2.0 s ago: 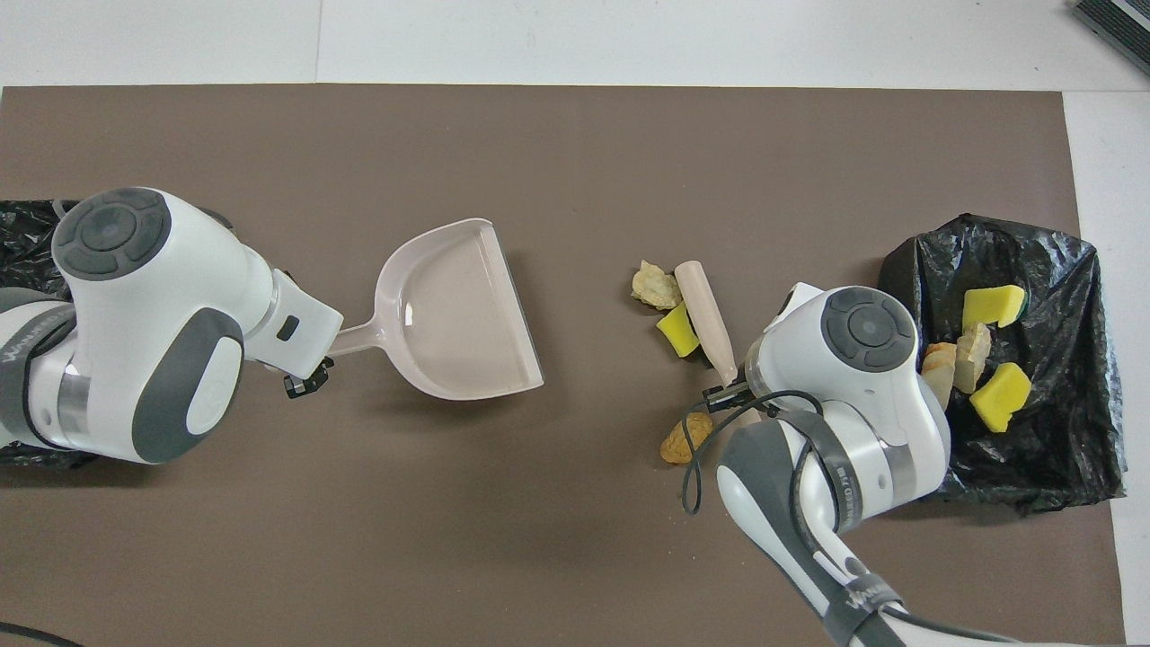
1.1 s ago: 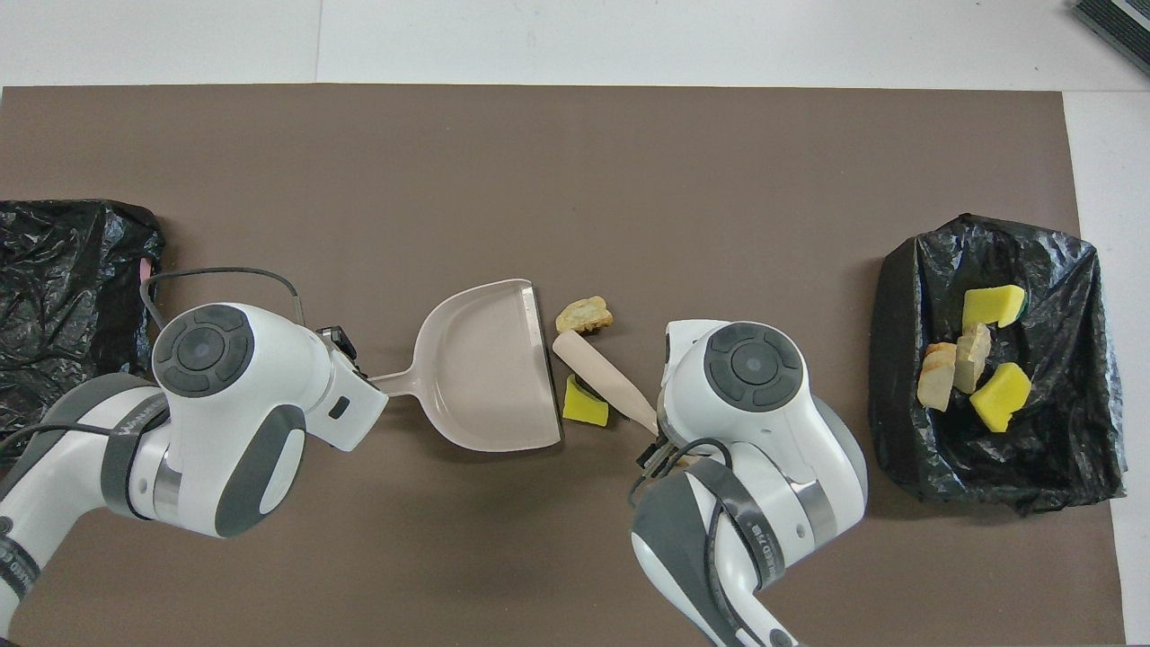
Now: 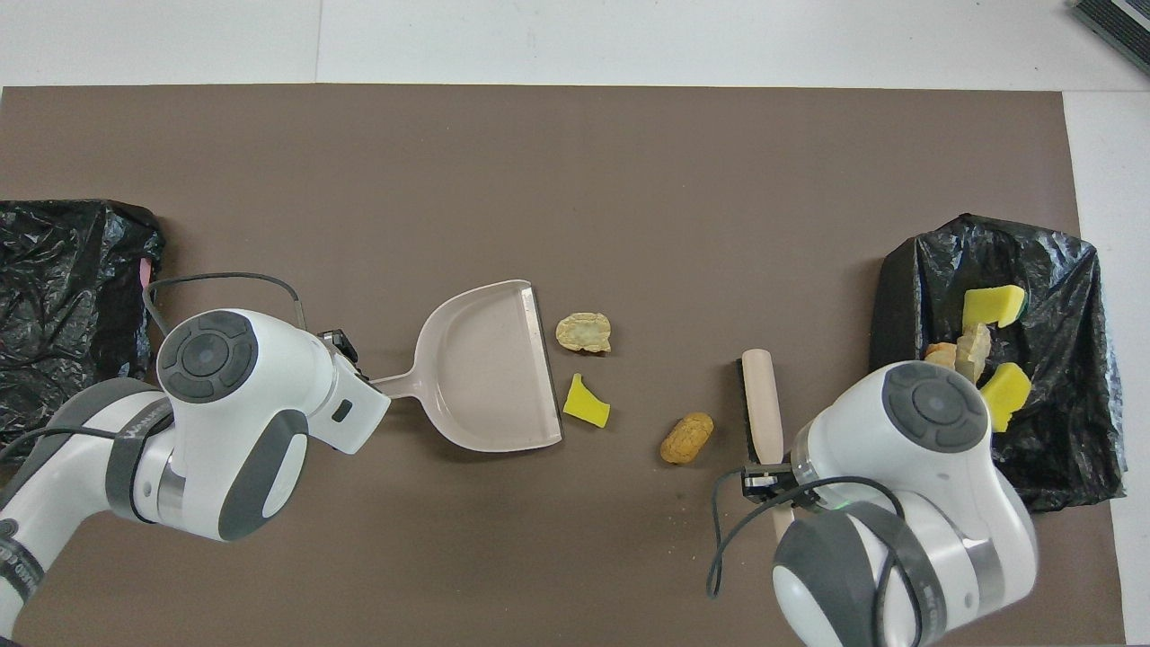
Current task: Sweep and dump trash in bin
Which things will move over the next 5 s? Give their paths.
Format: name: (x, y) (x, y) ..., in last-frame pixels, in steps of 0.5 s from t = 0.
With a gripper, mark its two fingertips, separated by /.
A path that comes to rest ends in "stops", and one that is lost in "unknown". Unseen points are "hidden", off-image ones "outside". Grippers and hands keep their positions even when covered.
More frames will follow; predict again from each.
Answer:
beige dustpan: (474, 368) (474, 368) (474, 368) (472, 368) (468, 368) (429, 343) (365, 313) (256, 292) (85, 308) (4, 332) hidden
beige hand brush: (769, 449) (718, 506) (642, 431) (578, 434) (521, 435) (554, 435) (543, 484) (520, 531) (512, 541) stops
pale croissant-like piece: (582, 332) (582, 332) (581, 332) (520, 330) (462, 327) (426, 311) (350, 282) (237, 263) (68, 275) hidden hidden
yellow sponge piece: (586, 403) (586, 403) (576, 399) (520, 408) (468, 416) (452, 385) (392, 354) (288, 334) (124, 349) hidden hidden
brown nugget: (686, 437) (686, 436) (614, 397) (525, 380) (439, 362) (395, 344) (323, 320) (208, 305) (36, 322) hidden hidden
robot's left gripper: (364, 403)/(361, 380) (364, 403)/(360, 380) (364, 403)/(360, 380) (362, 404)/(358, 381) (361, 403)/(357, 381) (345, 396)/(338, 375) (279, 380)/(269, 359) (133, 382)/(119, 362) outside outside outside
robot's right gripper: (785, 503)/(765, 502) (717, 556)/(698, 551) (638, 476)/(619, 472) (557, 469)/(538, 472) (545, 482)/(527, 488) (624, 477)/(603, 482) (578, 543)/(556, 546) (531, 599)/(511, 601) (529, 600)/(497, 601) (565, 565)/(486, 564) (661, 492)/(572, 503)

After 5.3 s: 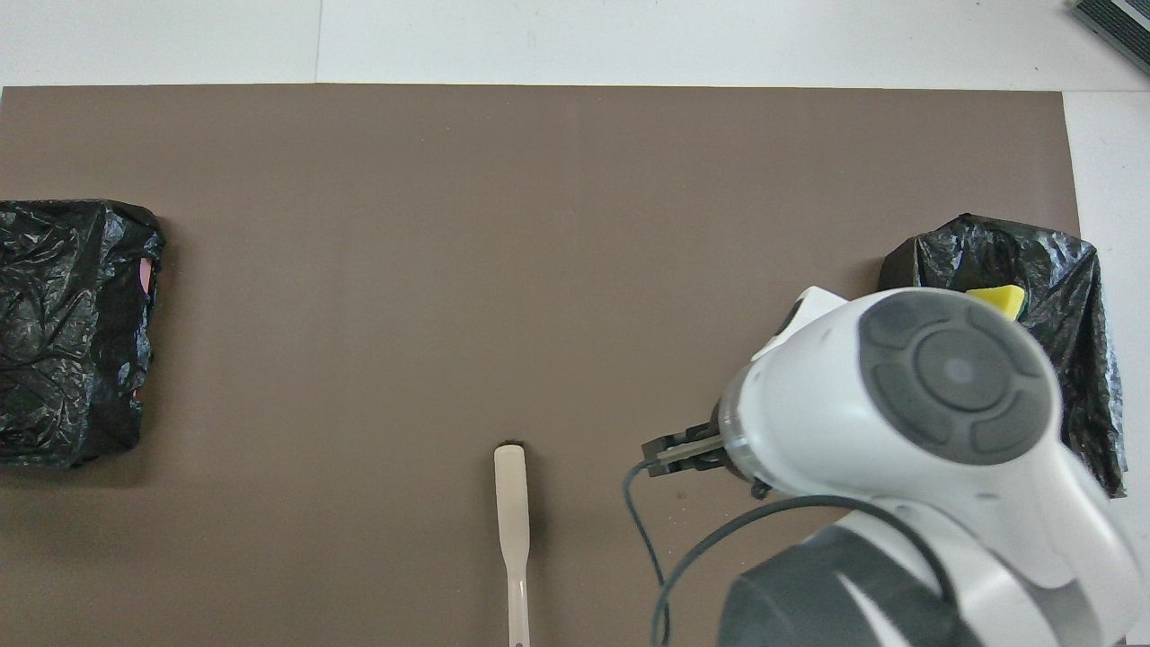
beige dustpan: hidden hidden hidden hidden hidden (5, 266) (25, 194) (160, 190) (317, 207) (451, 224) (500, 231)
robot's left gripper: outside outside outside outside outside outside outside (66, 330)/(32, 321) (293, 320)/(264, 316) (445, 334)/(421, 329) (491, 327)/(468, 324)
robot's right gripper: (759, 436)/(669, 457) (915, 379)/(824, 409) (1070, 350)/(976, 364) (1134, 328)/(1038, 329) (1122, 324)/(1023, 319) (1098, 326)/(1003, 321) stops

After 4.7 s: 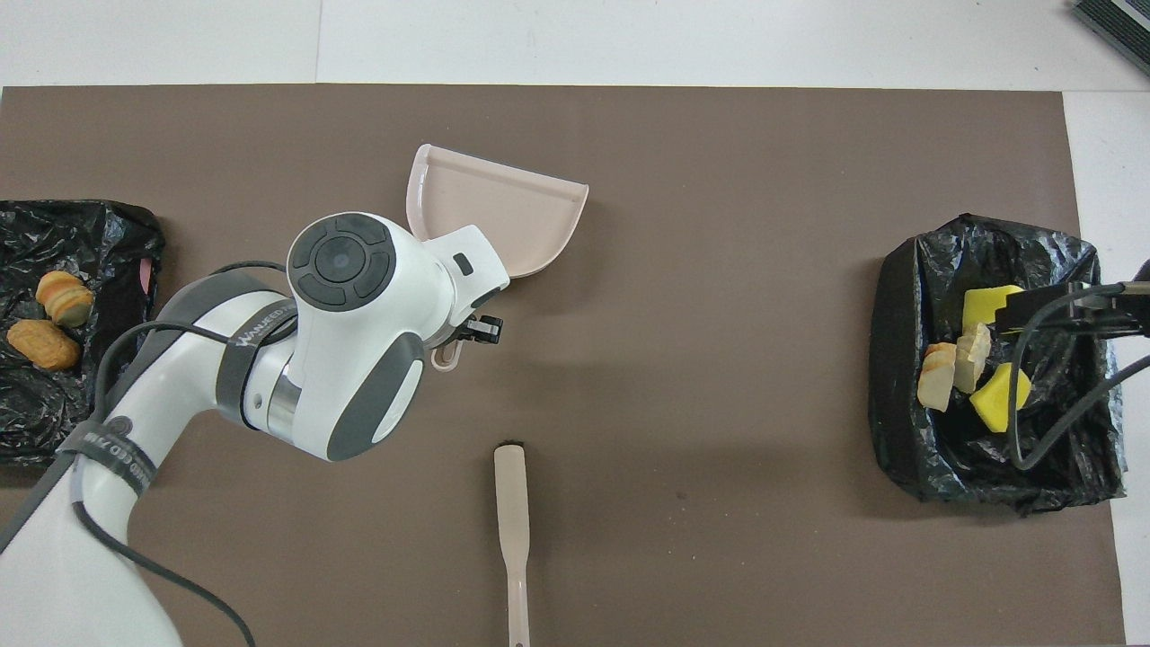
beige dustpan: (492, 226) (504, 233) (518, 242) (528, 248) stops
robot's left gripper: (472, 327)/(449, 322) (499, 330)/(476, 327) (513, 335)/(491, 333) (529, 337)/(499, 336) (507, 313)/(438, 318) (409, 280)/(336, 290) (297, 295)/(213, 299) (215, 299)/(127, 298) (117, 291)/(10, 286) (98, 287)/outside (91, 302)/outside

